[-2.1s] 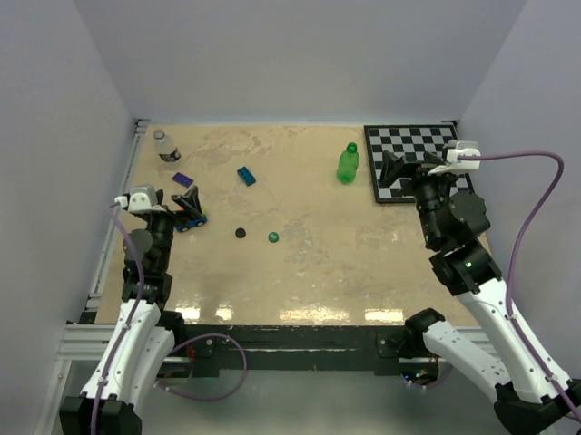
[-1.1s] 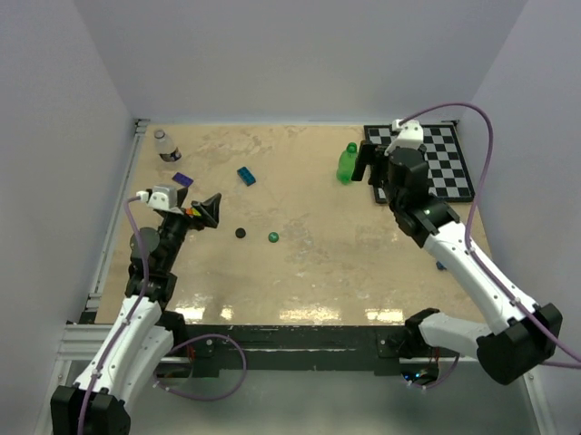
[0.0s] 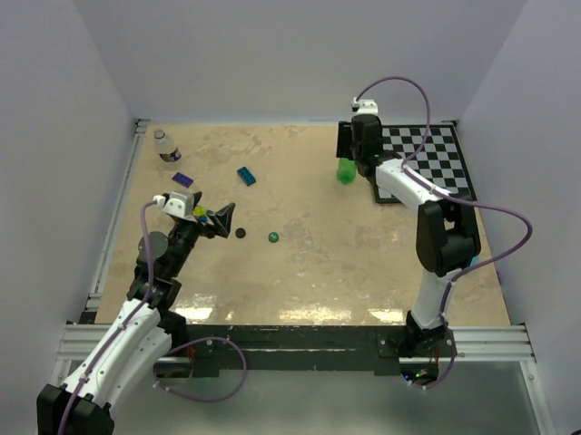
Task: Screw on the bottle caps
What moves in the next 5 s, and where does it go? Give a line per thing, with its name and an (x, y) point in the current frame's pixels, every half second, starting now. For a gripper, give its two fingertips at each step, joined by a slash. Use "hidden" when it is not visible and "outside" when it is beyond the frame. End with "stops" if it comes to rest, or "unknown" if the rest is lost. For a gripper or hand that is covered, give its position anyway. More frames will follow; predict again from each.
green plastic bottle: (348, 164) (338, 169) (310, 186) (294, 203) (291, 204) (289, 202) (278, 194) (275, 193) (284, 199) (292, 203) (297, 205)
robot's left gripper: (201, 193)/(232, 203) (215, 198)/(244, 212) (253, 186)/(272, 211) (280, 183)/(294, 213) (286, 186)/(298, 213) (289, 193)/(296, 208) (272, 183)/(283, 195) (269, 179)/(279, 194) (282, 185)/(288, 203) (295, 190)/(299, 208) (300, 193)/(303, 211)
robot's right gripper: (343, 145)/(362, 145) (345, 150)/(354, 149) (305, 161)/(313, 155) (288, 191)/(294, 183) (287, 193)/(292, 184) (283, 192)/(292, 180) (300, 195)/(324, 164) (308, 204)/(327, 170) (310, 219)/(318, 184) (300, 226)/(302, 192) (294, 226)/(294, 201)

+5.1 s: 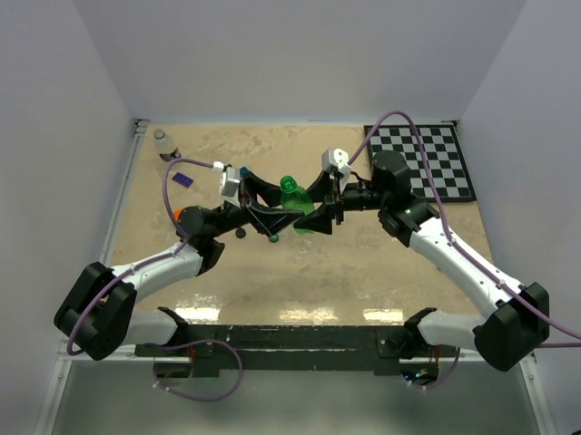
green plastic bottle: (298, 206) (309, 201) (327, 194) (343, 192) (349, 193) (351, 193) (350, 194) (342, 200) (327, 211) (321, 214) (317, 217)
green bottle cap: (273, 237) (273, 237) (273, 237) (273, 237) (273, 237) (273, 237) (273, 237) hidden (288, 194) (289, 198) (288, 200)
robot's left gripper: (300, 193)/(303, 211) (286, 180)/(295, 214) (249, 166)/(276, 188) (262, 206)/(285, 216) (267, 225)/(283, 231) (267, 232)/(278, 236) (269, 233)/(277, 237) (267, 198)/(275, 201) (287, 189)/(289, 196) (288, 192)/(288, 200) (287, 195)/(287, 203)
robot's right gripper: (294, 224)/(294, 202) (299, 218)/(300, 208) (326, 203)/(333, 192) (344, 202)/(352, 192) (350, 203)/(358, 194) (353, 203)/(361, 193) (353, 203)/(361, 193) (344, 210)/(350, 199) (332, 223)/(336, 212) (326, 224)/(330, 213) (322, 224)/(326, 212)

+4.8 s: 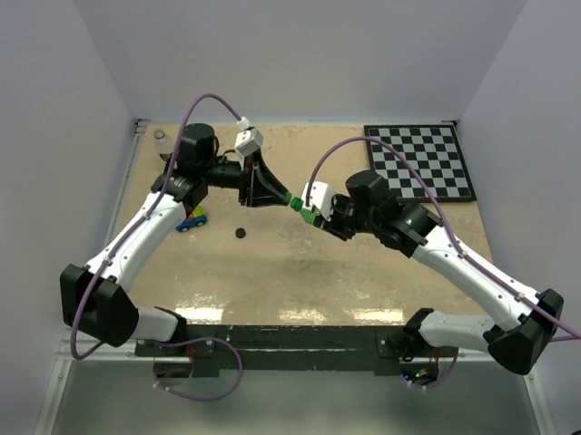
green bottle cap: (288, 198) (290, 205) (290, 207) (293, 207) (296, 207) (296, 209) (296, 209) (299, 198) (300, 193) stops
robot's left gripper: (287, 192)/(287, 200) (288, 198)/(288, 206) (289, 201)/(289, 208) (292, 203)/(292, 210) (296, 199)/(297, 206) (295, 203)/(295, 212) (295, 201)/(295, 212) (296, 191)/(298, 200) (295, 186)/(298, 193) (297, 182)/(300, 189) (300, 183)/(303, 190)

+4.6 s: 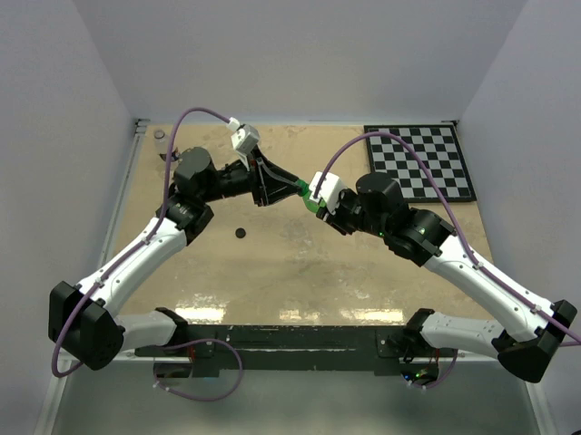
green plastic bottle: (320, 206) (320, 210) (321, 215) (321, 227) (318, 234) (310, 229) (302, 207) (309, 191) (312, 186) stops
green bottle cap: (301, 188) (301, 192) (301, 198) (299, 211) (295, 218) (288, 212) (282, 191) (292, 174) hidden hidden hidden
robot's left gripper: (299, 181)/(302, 188) (299, 184)/(302, 190) (301, 193)/(302, 201) (299, 204)/(298, 216) (299, 209)/(296, 221) (295, 214)/(290, 228) (290, 193)/(286, 233) (273, 165)/(289, 189) (276, 140)/(298, 144) (292, 156)/(309, 157) (294, 159)/(304, 160)
robot's right gripper: (322, 214)/(328, 203) (323, 215)/(329, 204) (323, 225)/(328, 213) (321, 238)/(324, 226) (318, 244)/(320, 231) (315, 249)/(317, 237) (299, 220)/(301, 206) (314, 198)/(320, 186) (316, 192)/(323, 181) stops

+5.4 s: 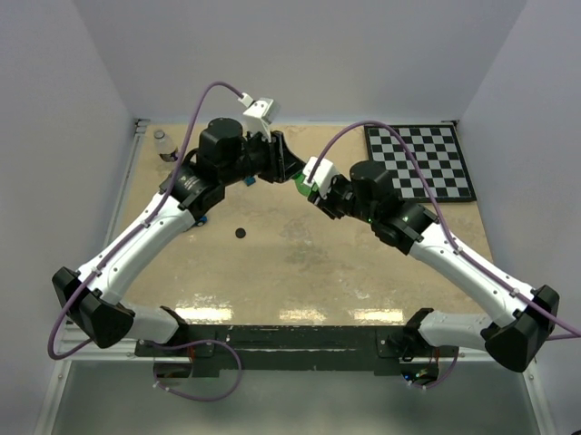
green plastic bottle: (311, 188) (314, 205) (313, 208) (316, 182) (319, 175) (319, 176) (317, 179) (313, 186) (309, 199) (310, 189) (316, 184)
green bottle cap: (297, 173) (295, 187) (292, 190) (299, 164) (302, 157) (302, 160) hidden (297, 169) (289, 182) (292, 172) (300, 167)
robot's left gripper: (297, 162)/(305, 165) (305, 176)/(307, 188) (309, 184)/(304, 213) (276, 141)/(297, 162) (281, 150)/(299, 150) (290, 154)/(304, 152) (298, 154)/(305, 154) (296, 158)/(299, 165) (293, 181)/(290, 193) (277, 150)/(292, 178) (272, 155)/(294, 153)
robot's right gripper: (313, 198)/(319, 187) (311, 214)/(314, 202) (308, 219)/(310, 206) (319, 191)/(326, 180) (321, 185)/(329, 174) (322, 185)/(330, 175) (322, 188)/(329, 177) (313, 196)/(319, 184) (309, 216)/(312, 203) (312, 200)/(317, 188) (323, 194)/(330, 183)

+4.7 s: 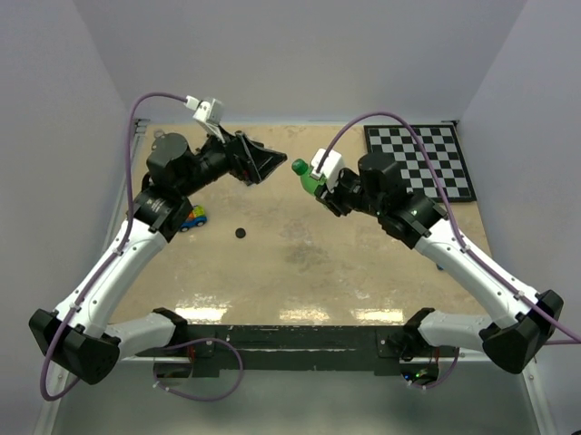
green plastic bottle: (315, 184) (316, 185) (317, 186) (317, 188) (317, 191) (317, 196) (317, 202) (320, 195) (322, 192) (322, 193) (321, 205)
green bottle cap: (300, 167) (301, 167) hidden hidden hidden hidden (300, 185) (305, 178) (309, 175) (309, 176) (303, 187)
robot's left gripper: (264, 146)/(285, 155) (278, 153)/(300, 147) (288, 162)/(305, 157) (297, 165)/(304, 163) (299, 171)/(305, 175) (301, 201)/(298, 211) (278, 157)/(295, 181) (289, 158)/(308, 158) (296, 167)/(313, 165) (301, 168)/(309, 167) (301, 173)/(306, 182)
robot's right gripper: (319, 196)/(325, 185) (321, 196)/(328, 185) (322, 196)/(329, 186) (322, 197)/(329, 187) (318, 209)/(325, 197) (318, 238)/(321, 226) (318, 216)/(324, 204) (325, 201)/(332, 189) (325, 199)/(333, 188) (325, 201)/(332, 190) (315, 213)/(321, 200)

